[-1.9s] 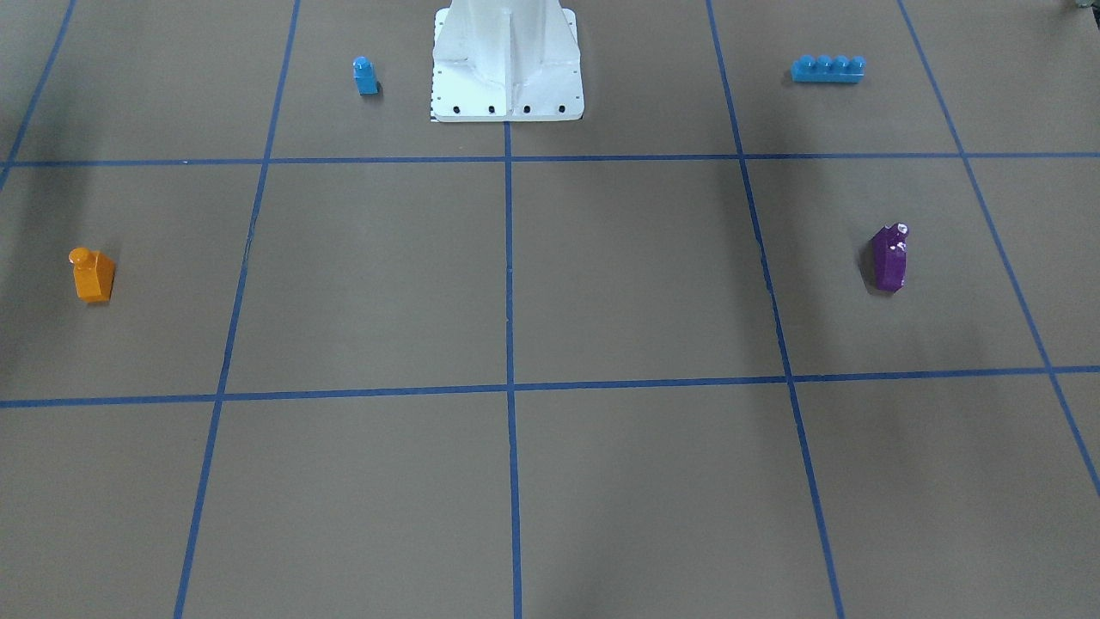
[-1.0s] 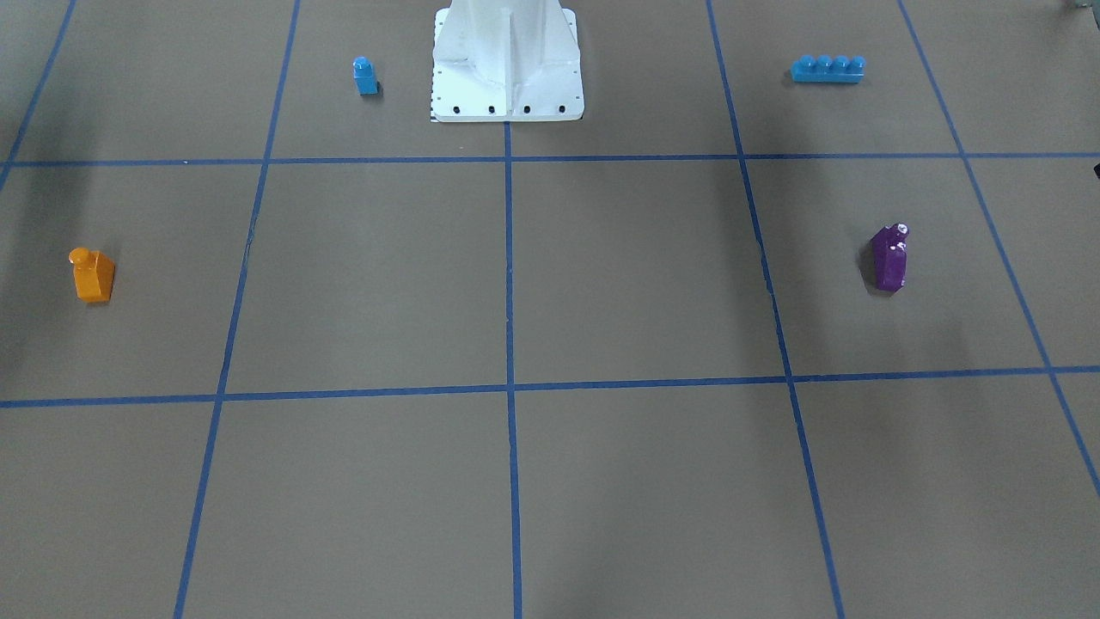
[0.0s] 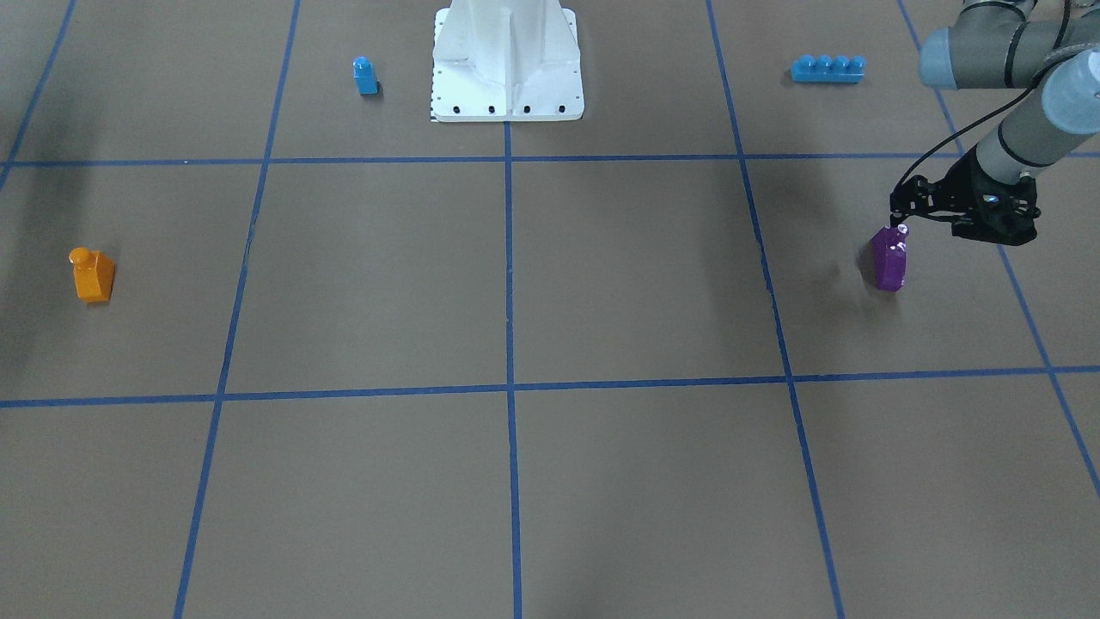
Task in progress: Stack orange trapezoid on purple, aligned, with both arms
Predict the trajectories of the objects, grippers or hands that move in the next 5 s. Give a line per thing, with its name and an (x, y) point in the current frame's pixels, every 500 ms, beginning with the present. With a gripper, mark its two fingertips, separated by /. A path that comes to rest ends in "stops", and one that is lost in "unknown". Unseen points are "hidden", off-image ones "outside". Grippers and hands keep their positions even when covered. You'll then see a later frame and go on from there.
purple trapezoid block: (889, 258) (888, 257) (887, 257) (819, 259) (690, 266) (613, 276) (571, 290) (529, 304) (511, 309) stops
robot's left gripper: (953, 233)/(895, 224) (939, 248)/(883, 239) (923, 251)/(879, 244) (872, 236)/(853, 233) (731, 244)/(712, 243) (544, 269)/(522, 270) (505, 282)/(482, 284) (517, 292)/(494, 293) stops

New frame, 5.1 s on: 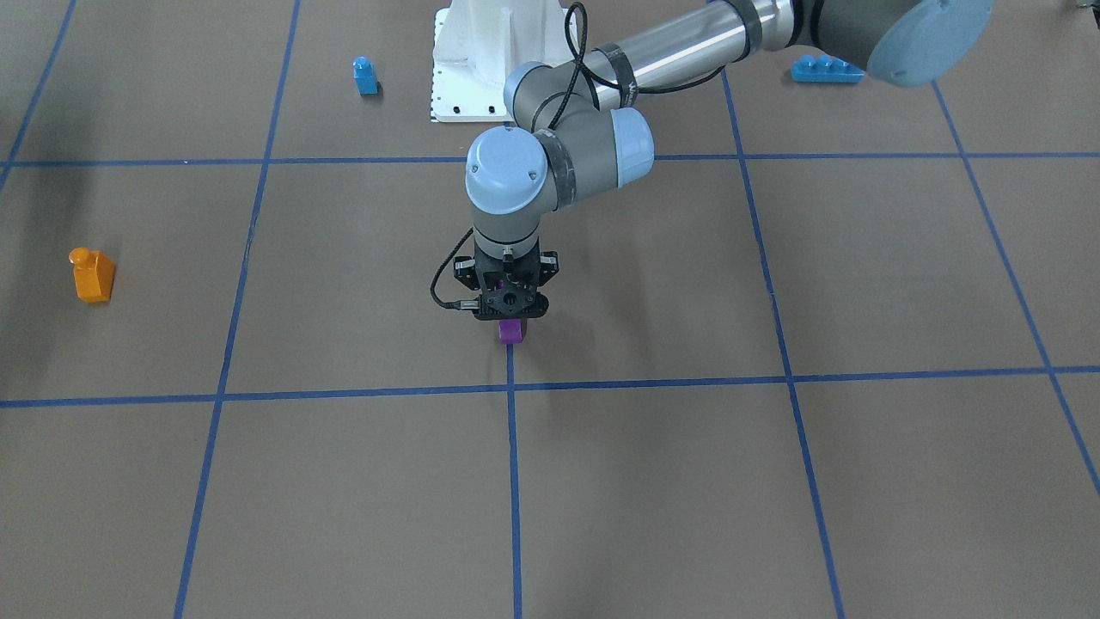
orange trapezoid block: (93, 275) (93, 275) (93, 275) (93, 275) (93, 275) (93, 275) (95, 269) (97, 262) (169, 263) (309, 261) (468, 250)
robot's left gripper: (521, 290)/(495, 291) (532, 287)/(476, 288) (541, 272)/(477, 275) (553, 269)/(489, 272) (552, 267)/(488, 271) (552, 266)/(488, 270) (554, 266)/(491, 270) (557, 265)/(493, 268) (639, 250)/(577, 245) (756, 233)/(695, 225) (788, 234)/(727, 229)
robot's right gripper: outside outside outside (39, 236)/outside (102, 258)/(38, 267) (109, 267)/(45, 273) (122, 268)/(68, 275) (111, 263)/(87, 266) (166, 260)/(143, 263) (348, 251)/(325, 254) (496, 238)/(472, 240)

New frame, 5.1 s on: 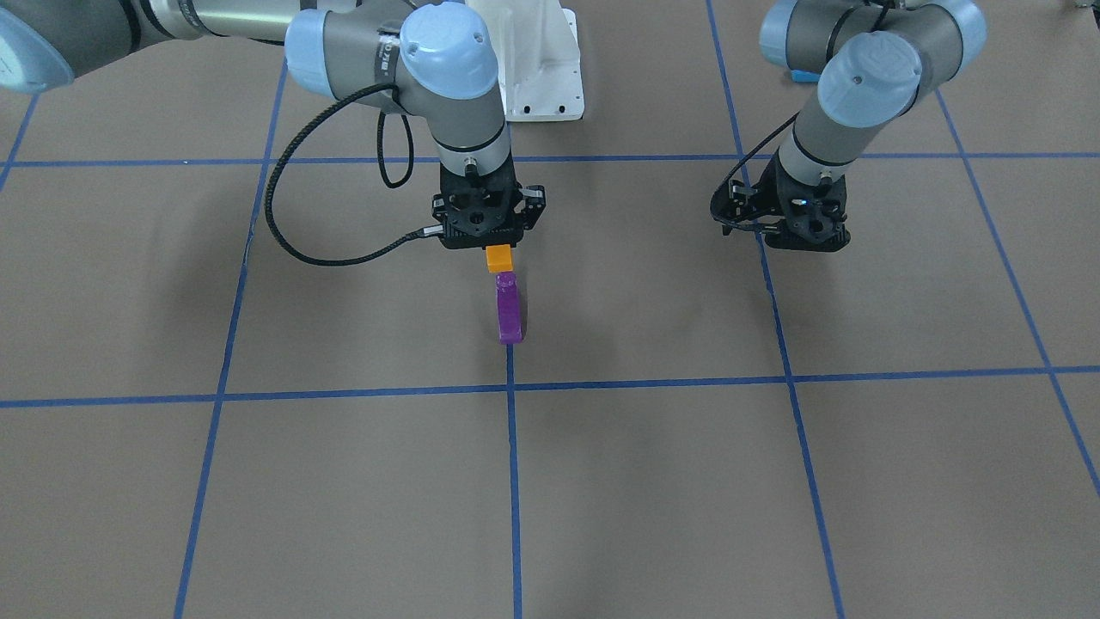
orange trapezoid block: (498, 248) (502, 263) (506, 271) (509, 275) (511, 279) (507, 284) stops
robot's left gripper: (789, 234)/(728, 229) (789, 233)/(728, 229) (788, 233)/(727, 229) (787, 234)/(727, 230) (787, 234)/(727, 230) (787, 234)/(726, 229) (787, 234)/(726, 229) (787, 233)/(726, 229) (786, 232)/(725, 228) (789, 229)/(728, 225) (861, 228)/(797, 222)
robot's right gripper: (509, 243)/(485, 245) (518, 262)/(494, 264) (513, 271)/(490, 272) (521, 278)/(499, 281) (521, 279)/(498, 282) (517, 284)/(494, 286) (515, 285)/(493, 288) (514, 286)/(492, 288) (525, 286)/(484, 290) (520, 253)/(455, 257) (383, 231)/(309, 231)

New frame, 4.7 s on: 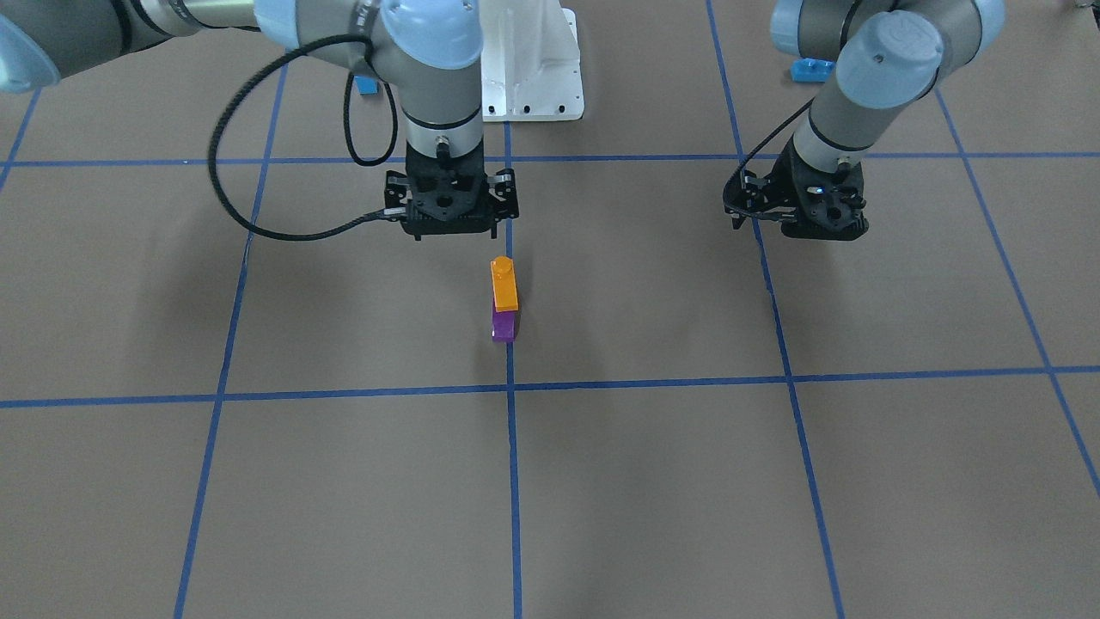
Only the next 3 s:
robot's left gripper: (802, 227)/(741, 223) (913, 228)/(847, 219) (1092, 230)/(1024, 211) outside outside stops
robot's right gripper: (491, 236)/(422, 237) (293, 234)/(215, 235) outside outside stops

